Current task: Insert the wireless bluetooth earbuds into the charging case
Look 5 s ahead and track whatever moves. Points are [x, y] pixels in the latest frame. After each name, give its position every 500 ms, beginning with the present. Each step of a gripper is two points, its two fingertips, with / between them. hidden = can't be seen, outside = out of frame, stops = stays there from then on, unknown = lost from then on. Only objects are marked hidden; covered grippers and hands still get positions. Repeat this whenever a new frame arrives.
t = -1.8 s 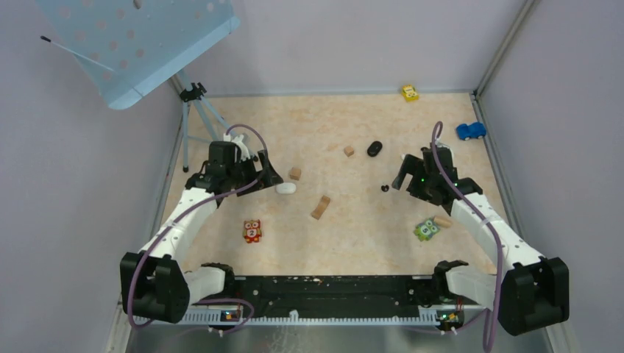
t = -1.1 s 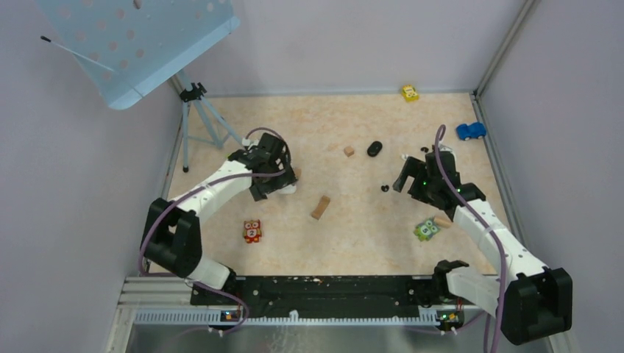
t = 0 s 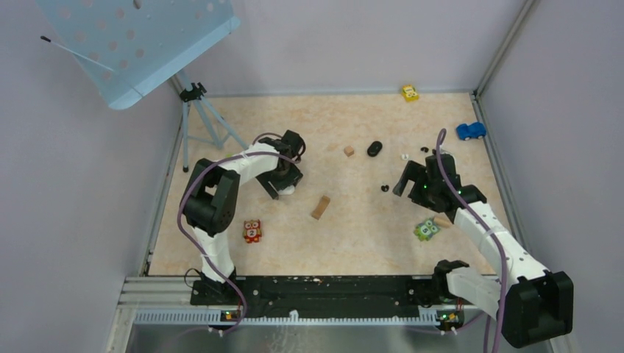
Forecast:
white charging case: [286, 188] [286, 187] [290, 187] [291, 188] [295, 188] [309, 184] [330, 174] [339, 174] [342, 178] [343, 181] [342, 185]
robot's left gripper: [276, 198]/[292, 185] [276, 187]/[297, 179] [280, 188]/[300, 183] [281, 190]/[296, 187] [289, 190]/[300, 189] [305, 187]/[315, 187] [330, 172]/[339, 172] [338, 172]/[346, 174] [340, 177]/[347, 180] [341, 180]/[348, 183] [340, 182]/[346, 185]
robot's right gripper: [395, 190]/[421, 200] [395, 190]/[420, 201] [394, 192]/[419, 203] [393, 191]/[417, 202] [393, 191]/[417, 202] [387, 192]/[410, 201] [372, 157]/[385, 169] [354, 160]/[364, 171] [345, 163]/[353, 173] [343, 172]/[349, 179] [341, 176]/[344, 180]

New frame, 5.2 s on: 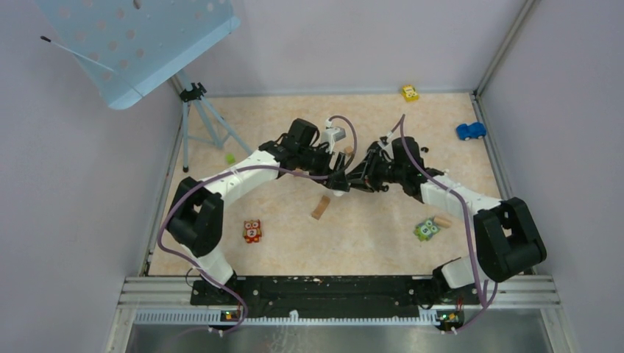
white charging case: [342, 188] [349, 198] [348, 201] [349, 200] [349, 198] [349, 197] [348, 196] [348, 196] [347, 195] [347, 191] [348, 182]
robot's left gripper: [335, 181]/[348, 188] [326, 176]/[343, 187] [334, 187]/[348, 205] [337, 191]/[347, 210] [338, 190]/[347, 206] [335, 190]/[345, 208] [333, 185]/[344, 209] [336, 186]/[345, 207] [337, 189]/[344, 205] [337, 194]/[340, 200] [335, 196]/[338, 202]
robot's right gripper: [342, 180]/[345, 183] [350, 192]/[354, 196] [347, 196]/[350, 201] [344, 197]/[347, 202] [343, 196]/[346, 201] [341, 193]/[344, 198] [343, 194]/[346, 199] [342, 195]/[345, 200] [341, 193]/[344, 198] [340, 192]/[343, 197] [342, 174]/[352, 197]

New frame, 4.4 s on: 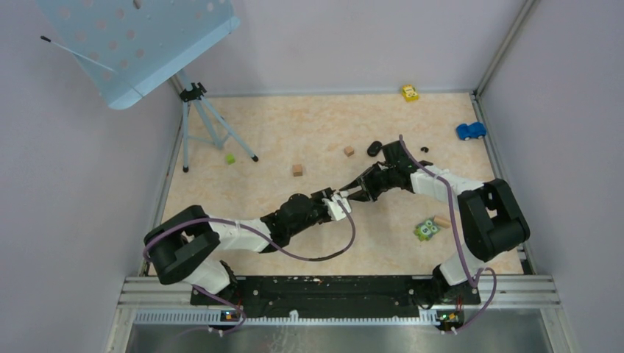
white charging case: [347, 194] [347, 184] [348, 174] [348, 168] [349, 161] [348, 158] [348, 157] [347, 157] [345, 161] [347, 167] [349, 180]
robot's left gripper: [336, 191]/[341, 202] [336, 195]/[339, 201] [333, 179]/[337, 184] [344, 170]/[347, 171] [347, 163]/[349, 163] [346, 161]/[348, 160] [346, 160]/[348, 160] [346, 159]/[347, 159] [342, 155]/[351, 158] [336, 153]/[345, 156] [337, 165]/[340, 170]
robot's right gripper: [340, 192]/[343, 198] [337, 181]/[347, 202] [366, 158]/[375, 177] [380, 159]/[387, 165] [363, 153]/[365, 157] [357, 154]/[358, 157] [354, 155]/[354, 157] [351, 155]/[351, 157] [350, 157]/[350, 158] [353, 167]/[354, 167] [358, 177]/[359, 176]

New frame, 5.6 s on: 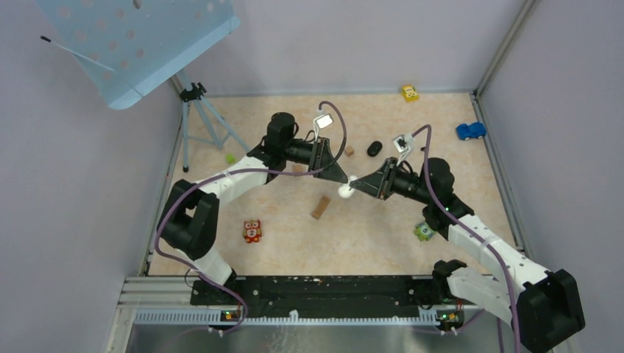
white charging case: [347, 188] [349, 185] [351, 184] [354, 186] [356, 191] [358, 199] [362, 210] [362, 214] [361, 215] [361, 215] hidden
robot's left gripper: [348, 178]/[348, 179] [349, 181]/[349, 181] [350, 178]/[350, 178] [347, 171]/[347, 171] [346, 171]/[346, 171] [340, 167]/[343, 167] [336, 167]/[340, 167] [336, 168]/[340, 169] [334, 172]/[339, 173] [322, 165]/[335, 169] [315, 161]/[331, 165]
robot's right gripper: [353, 182]/[354, 181] [355, 180]/[356, 180] [356, 177]/[357, 177] [359, 177]/[360, 177] [362, 184]/[364, 184] [360, 195]/[362, 196] [365, 204]/[367, 205] [360, 205]/[368, 211] [360, 201]/[373, 209] [357, 211]/[376, 212] [357, 218]/[371, 217]

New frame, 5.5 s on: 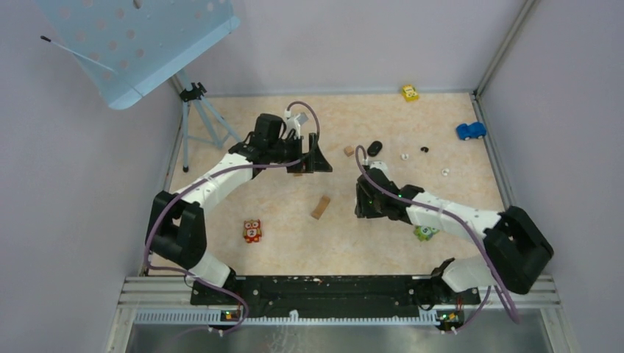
white charging case: hidden [356, 195] [353, 194] [351, 195] [347, 193] [333, 186] hidden hidden hidden hidden [359, 196]
robot's left gripper: [314, 170]/[331, 169] [334, 191]/[344, 186] [342, 189]/[349, 184] [350, 195]/[356, 192] [349, 196]/[352, 194] [331, 187]/[336, 183] [324, 202]/[329, 198] [324, 203]/[329, 199] [325, 202]/[330, 198] [326, 202]/[339, 193] [323, 184]/[338, 172]
robot's right gripper: [358, 211]/[367, 210] [353, 202]/[362, 201] [350, 202]/[359, 201] [349, 203]/[358, 202] [345, 207]/[367, 202] [339, 210]/[362, 197] [321, 207]/[338, 194] [324, 209]/[334, 201] [328, 206]/[332, 203] [343, 210]/[348, 207] [361, 200]/[365, 199]

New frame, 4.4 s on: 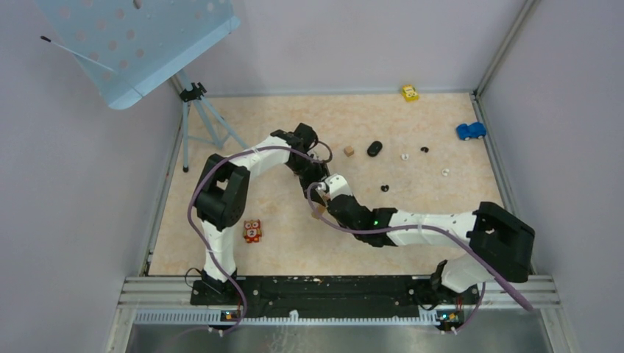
white charging case: hidden [359, 197] [358, 191] [349, 196] [349, 196] [349, 197] [346, 184] [351, 165] [353, 156] stops
robot's left gripper: [325, 204]/[338, 196] [324, 190]/[339, 177] [328, 177]/[336, 174] [345, 185]/[347, 185] [353, 196]/[353, 196] [353, 195]/[353, 195] [347, 184]/[347, 184] [352, 158]/[352, 156] stops
robot's right gripper: [339, 210]/[343, 207] [359, 203]/[364, 202] [358, 198]/[360, 197] [351, 202]/[352, 201] [351, 201]/[351, 200] [351, 202]/[352, 201] [349, 196]/[357, 194] [356, 174]/[360, 174] [359, 159]/[360, 160] [355, 154]/[355, 155] [355, 153]/[353, 155]

